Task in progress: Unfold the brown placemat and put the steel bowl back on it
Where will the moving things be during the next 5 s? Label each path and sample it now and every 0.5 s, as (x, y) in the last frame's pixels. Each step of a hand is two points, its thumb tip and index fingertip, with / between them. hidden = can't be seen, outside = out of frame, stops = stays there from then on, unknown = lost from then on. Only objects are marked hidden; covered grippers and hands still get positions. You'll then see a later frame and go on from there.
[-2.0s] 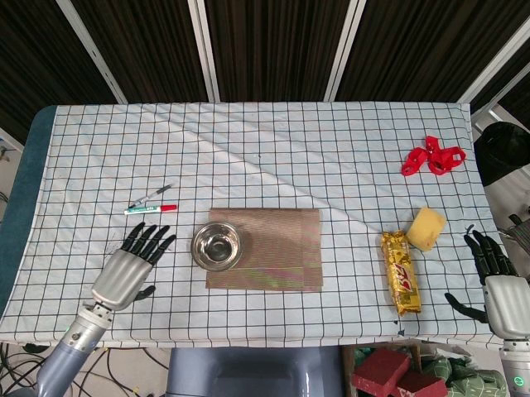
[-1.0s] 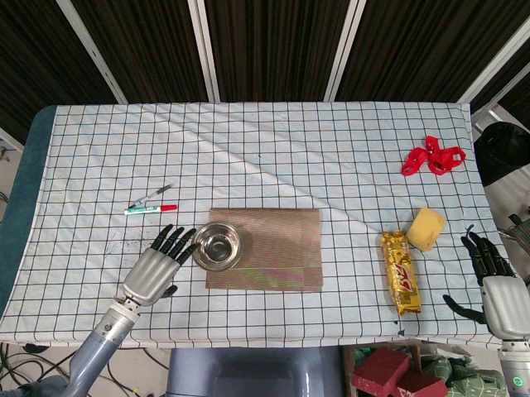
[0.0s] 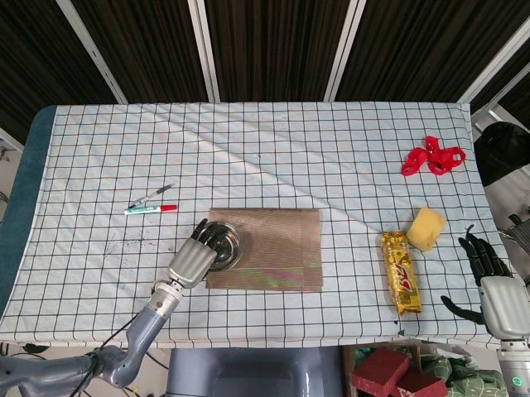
steel bowl: (217, 246) (203, 234) (147, 209) (82, 197) (82, 204) (91, 204) stops
left hand: (205, 268)/(222, 244) (196, 255)/(208, 234) (144, 236)/(153, 211) (84, 228)/(89, 197) (81, 234)/(84, 197) (92, 237)/(90, 204) (145, 249)/(152, 223) (192, 269)/(201, 257) (209, 280)/(219, 270) stops

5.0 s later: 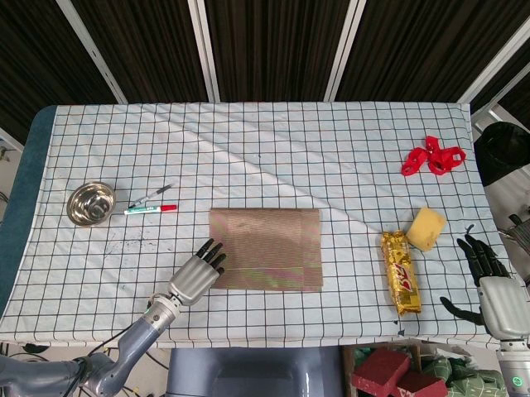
brown placemat: (264, 250) (264, 250) (262, 251) (247, 260) (227, 273) (220, 280) (217, 273) (215, 239) stops
left hand: (212, 281)/(223, 270) (212, 281)/(223, 270) (208, 281)/(218, 270) (190, 288)/(199, 277) (169, 290)/(176, 282) (165, 270)/(168, 264) (165, 208)/(167, 203) (154, 170)/(153, 165) (147, 189)/(124, 146) (123, 219)/(113, 167) (96, 272)/(93, 220)

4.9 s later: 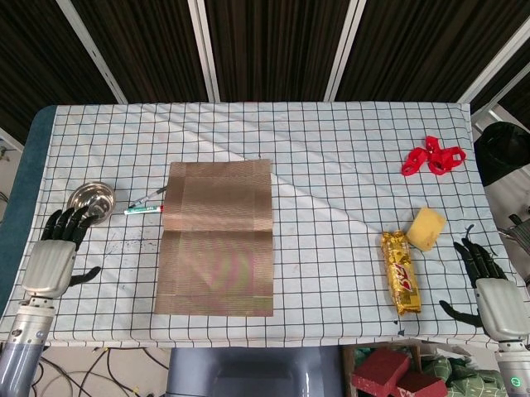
left hand: (99, 268)/(97, 217) (84, 286)/(78, 232) (61, 281)/(41, 225) (57, 275)/(28, 218) (54, 271)/(21, 213) (50, 268)/(14, 210) (49, 267)/(12, 208) stops
right hand: (441, 301)/(454, 243) (434, 307)/(442, 246) (385, 304)/(368, 249) (321, 317)/(288, 273) (297, 323)/(263, 281) (284, 322)/(252, 280) (277, 322)/(248, 278) (272, 321)/(246, 276) (269, 318)/(246, 275) (266, 312)/(248, 278) (264, 311)/(254, 293)

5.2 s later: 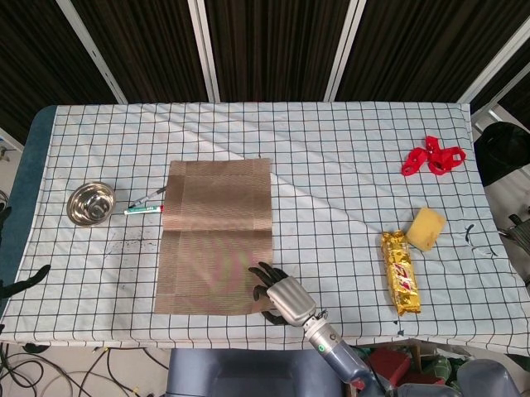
brown placemat: (216, 237) (218, 239) (224, 247) (241, 254) (263, 250) (278, 243) (282, 237) stops
red-capped marker: (151, 209) (151, 209) (151, 210) (151, 222) (150, 237) (150, 243) stops
left hand: (50, 265)/(11, 208) (51, 266)/(12, 208) (53, 267)/(16, 208) (55, 268)/(20, 210) (56, 269)/(21, 210) (56, 269)/(21, 210) (57, 269)/(23, 211) (61, 271)/(30, 212) (80, 266)/(61, 209) (122, 254)/(125, 199) (161, 245)/(176, 196)
right hand: (263, 311)/(256, 299) (264, 307)/(263, 303) (271, 313)/(269, 309) (306, 302)/(304, 297) (344, 266)/(342, 257) (355, 234)/(351, 220) (359, 221)/(351, 196) (390, 237)/(384, 189) (430, 263)/(439, 203) (459, 273)/(482, 213) (458, 272)/(482, 213)

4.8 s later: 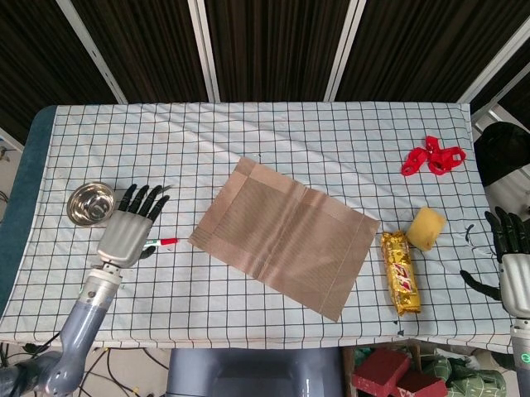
brown placemat: (283, 237) (283, 237) (283, 237) (283, 237) (283, 237) (284, 237) (285, 237) (286, 237) (285, 238) (279, 241) (266, 250)
left hand: (155, 247)/(169, 196) (171, 241)/(186, 197) (176, 239)/(190, 200) (187, 237)/(201, 200) (195, 238)/(207, 205) (201, 237)/(212, 214) (205, 236)/(216, 214) (207, 235)/(219, 216) (205, 234)/(216, 217) (199, 239)/(209, 221) (184, 263)/(195, 245)
right hand: (461, 271)/(486, 213) (452, 272)/(475, 214) (450, 272)/(473, 214) (450, 272)/(471, 214) (450, 272)/(473, 213) (449, 272)/(472, 214) stops

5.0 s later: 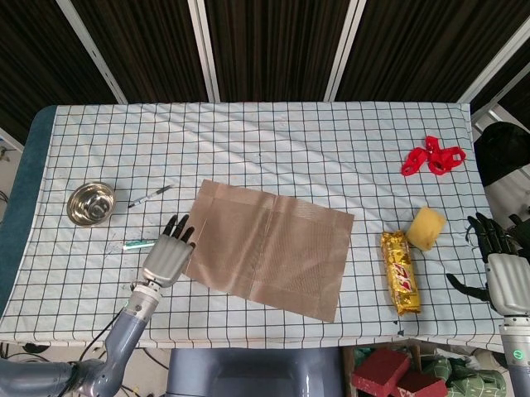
brown placemat: (266, 250) (258, 265) (257, 270) stops
left hand: (184, 263)/(195, 245) (182, 304)/(193, 287) (184, 312)/(195, 295) (181, 311)/(192, 289) (148, 302)/(160, 259) (101, 265)/(100, 223) (86, 238)/(81, 200) (96, 232)/(87, 196) (96, 230)/(90, 197) (95, 225)/(92, 201) (95, 224)/(94, 203)

